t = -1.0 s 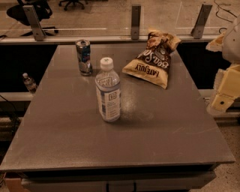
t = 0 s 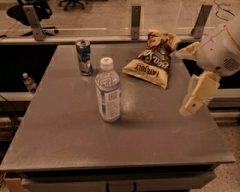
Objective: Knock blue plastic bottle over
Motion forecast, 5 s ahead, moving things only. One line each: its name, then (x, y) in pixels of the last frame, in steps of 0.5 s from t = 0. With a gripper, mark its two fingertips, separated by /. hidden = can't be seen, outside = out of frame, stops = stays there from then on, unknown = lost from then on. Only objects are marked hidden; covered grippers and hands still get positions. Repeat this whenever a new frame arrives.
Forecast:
clear plastic bottle with blue label: (109, 92) (109, 92) (109, 92) (109, 92) (109, 92) (109, 92) (109, 92) (108, 94) (106, 94) (119, 80) (131, 66)
robot gripper with yellow fingers: (183, 112)/(177, 54) (162, 111)/(153, 58) (148, 109)/(136, 61) (142, 113)/(127, 66) (134, 117)/(119, 68) (126, 121)/(113, 69) (119, 120)/(106, 68) (106, 113)/(103, 76) (99, 107)/(101, 80) (112, 93)/(112, 67) (124, 80)/(124, 54)

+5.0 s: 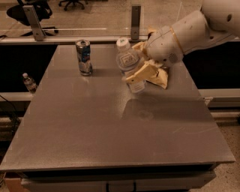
clear plastic bottle with blue label: (131, 66) (130, 64) (120, 76) (122, 95) (125, 102) (128, 102) stops
robot gripper with yellow fingers: (124, 80)/(124, 54) (123, 78)/(121, 54) (119, 92)/(113, 68) (125, 107)/(114, 87) (129, 112)/(118, 95) (132, 112)/(120, 95) (135, 113)/(118, 94) (140, 116)/(113, 90) (149, 121)/(104, 84) (158, 120)/(111, 77) (171, 119)/(127, 70)

